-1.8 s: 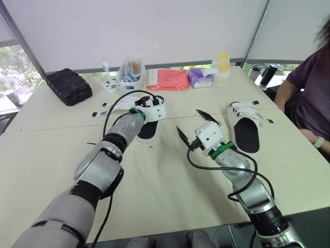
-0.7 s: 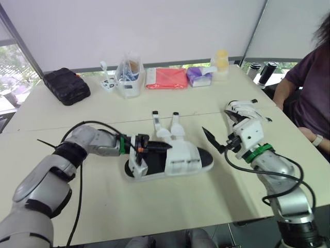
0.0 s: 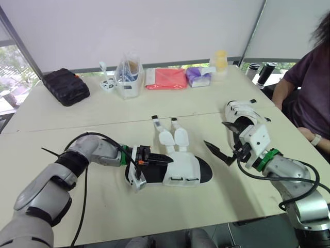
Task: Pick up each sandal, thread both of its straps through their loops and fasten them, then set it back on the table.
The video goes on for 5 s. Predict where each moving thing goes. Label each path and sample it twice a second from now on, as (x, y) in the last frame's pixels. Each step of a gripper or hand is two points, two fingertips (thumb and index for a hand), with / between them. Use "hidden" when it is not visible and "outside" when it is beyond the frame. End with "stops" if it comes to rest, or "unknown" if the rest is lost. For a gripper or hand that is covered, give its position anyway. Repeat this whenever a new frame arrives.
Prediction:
white sandal with black footbed: (170, 168) (171, 168) (172, 168) (170, 168) (169, 169) (165, 169) (162, 170) (161, 169) stops
left gripper: (174, 160)/(171, 163) (177, 152)/(169, 163) (134, 120)/(139, 142) (129, 124)/(141, 136) (129, 128)/(144, 134) (132, 132)/(147, 138) (133, 138)/(147, 144) (133, 139)/(148, 146) (142, 136)/(150, 140) (146, 134)/(151, 135) (153, 128)/(156, 126)
right gripper: (204, 140)/(222, 122) (202, 146)/(218, 128) (208, 161)/(210, 156) (204, 166)/(206, 163) (199, 171)/(200, 169) (191, 174)/(192, 171) (186, 166)/(187, 164) (184, 162)/(185, 159) stops
hand on the right: (296, 128)/(292, 130) (298, 129)/(294, 131) (301, 131)/(296, 133) (299, 129)/(294, 131) (296, 128)/(292, 130) (294, 127)/(290, 129) (293, 128)/(289, 130) (293, 128)/(288, 130) (290, 128)/(286, 130) stops

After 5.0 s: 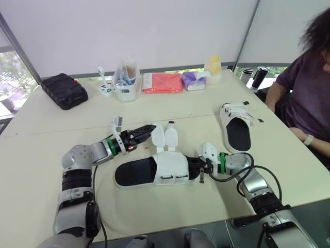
left gripper: (153, 128)/(156, 126) (153, 119)/(159, 114) (156, 116)/(159, 113) (161, 119)/(161, 119) (165, 135)/(163, 138) (157, 144)/(158, 149) (138, 135)/(148, 144) (135, 135)/(149, 145) (152, 146)/(164, 153) (164, 148)/(172, 151) (171, 149)/(173, 149)

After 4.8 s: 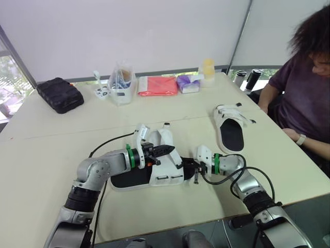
dark smartphone: hidden hidden hidden (283, 118) (281, 117) (279, 115) (279, 116) (277, 118) (276, 121) stops
left gripper: (172, 147)/(175, 148) (168, 151)/(171, 152) (164, 155)/(167, 156) (161, 160)/(164, 161) (158, 161)/(162, 165) (150, 167)/(154, 176) (145, 190)/(148, 200) (149, 199)/(152, 206) (153, 207)/(156, 211) (162, 192)/(165, 195) (168, 170)/(171, 172)
hand on the left: (268, 113)/(265, 115) (271, 112)/(268, 114) (275, 112)/(271, 113) (277, 111)/(273, 113) (275, 111)/(274, 114) (277, 111)/(277, 117) (283, 114)/(276, 121) (280, 115)/(275, 120) (277, 116)/(274, 120) stops
hand on the right: (283, 129)/(279, 131) (287, 124)/(280, 129) (291, 119)/(280, 128) (295, 115)/(280, 126) (293, 116)/(279, 122) (290, 119)/(279, 120) (291, 120)/(281, 122) (289, 121)/(281, 125) (287, 122)/(281, 129) stops

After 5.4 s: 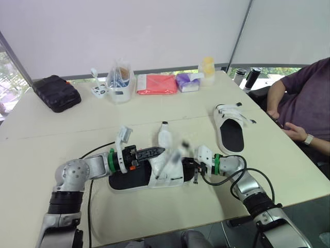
left gripper: (160, 148)/(166, 149) (159, 134)/(166, 145) (183, 151)/(182, 168) (188, 152)/(187, 165) (186, 145)/(186, 154) (185, 138)/(184, 143) (177, 132)/(178, 134) (162, 127)/(164, 130) (153, 135)/(155, 137) (152, 150)/(154, 150) (129, 130)/(141, 136)

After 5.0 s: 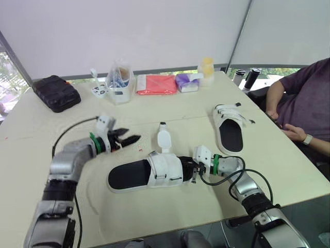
left gripper: (129, 130)/(141, 136) (150, 139)/(155, 141) (160, 131)/(164, 133) (168, 125)/(171, 125) (170, 126)/(171, 126) (172, 138)/(171, 140) (176, 136)/(175, 140) (175, 133)/(171, 147) (144, 117)/(151, 134) (154, 143)/(162, 159) (169, 153)/(178, 169)

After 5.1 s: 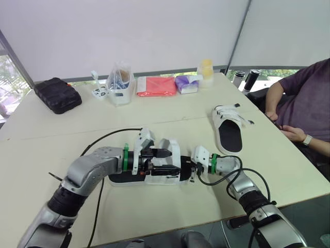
dark smartphone: (275, 123) (275, 123) (275, 123) (276, 122) (286, 111) (301, 102) (296, 114) stops
left gripper: (172, 153)/(181, 169) (178, 156)/(181, 157) (175, 156)/(178, 157) (174, 164)/(177, 165) (176, 166)/(178, 168) (175, 169)/(178, 171) (176, 171)/(178, 173) (175, 174)/(178, 175) (174, 176)/(176, 178) (173, 172)/(177, 175) (173, 144)/(179, 149)
hand on the left: (276, 119)/(273, 121) (276, 119)/(273, 121) (275, 118)/(272, 121) (278, 117)/(274, 121) (290, 108)/(286, 117) (307, 95)/(311, 114) (302, 107)/(304, 126) (302, 108)/(305, 127) (302, 109)/(305, 128) (300, 111)/(305, 127) (303, 111)/(305, 125)
hand on the right: (283, 126)/(280, 130) (283, 126)/(280, 130) (282, 126)/(280, 130) (285, 124)/(280, 128) (299, 112)/(289, 115) (326, 94)/(322, 104) outside outside outside outside outside

